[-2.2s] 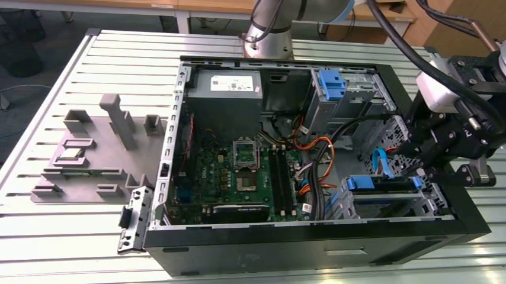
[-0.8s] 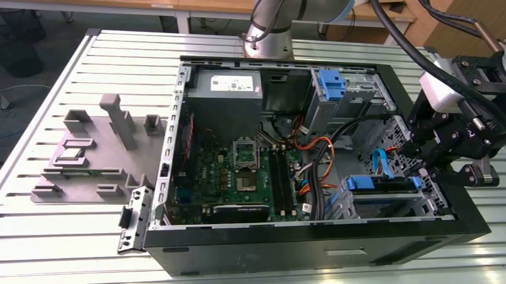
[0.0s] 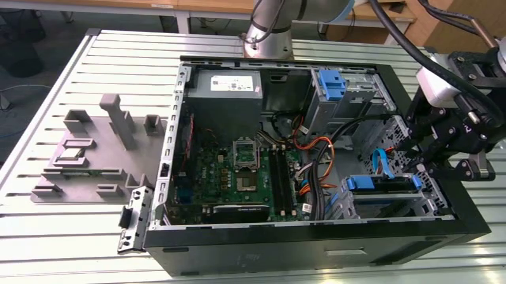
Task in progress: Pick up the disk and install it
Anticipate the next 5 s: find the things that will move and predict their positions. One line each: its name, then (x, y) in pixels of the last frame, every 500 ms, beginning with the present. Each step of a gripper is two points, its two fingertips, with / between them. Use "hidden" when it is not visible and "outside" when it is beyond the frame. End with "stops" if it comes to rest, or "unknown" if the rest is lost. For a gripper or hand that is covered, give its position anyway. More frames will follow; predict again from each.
gripper: (400, 149)/(407, 168) (397, 143)/(404, 162) (400, 141)/(407, 160) (401, 139)/(408, 157) (401, 137)/(408, 155) (403, 137)/(410, 155) (405, 138)/(412, 155) (403, 139)/(410, 156) stops

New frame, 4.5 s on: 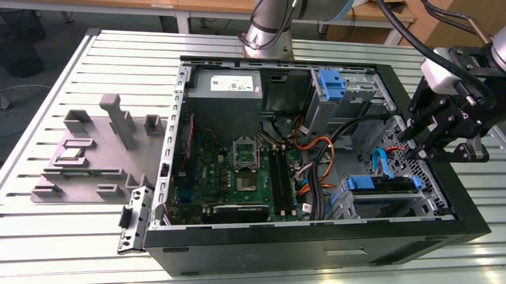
orange power cable with black connector: (394, 151) (393, 149) (392, 148) (392, 148) (392, 149) (391, 152) (392, 155) (392, 159) (393, 162) stops
gripper: (403, 139)/(409, 156) (404, 142)/(408, 153) (405, 146)/(406, 150) (405, 146)/(407, 150) (406, 150)/(407, 154) (402, 153)/(404, 157) (401, 158)/(403, 162) (403, 164)/(405, 168) (405, 168)/(407, 172) (407, 172)/(409, 176) (406, 173)/(408, 177)

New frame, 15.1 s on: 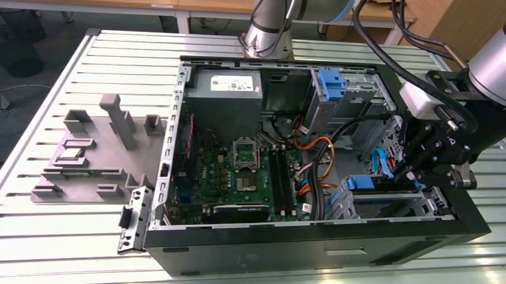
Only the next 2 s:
gripper: (396, 174)/(398, 178) (396, 174)/(398, 179) (395, 172)/(399, 181) (399, 168)/(403, 177) (404, 163)/(408, 173)

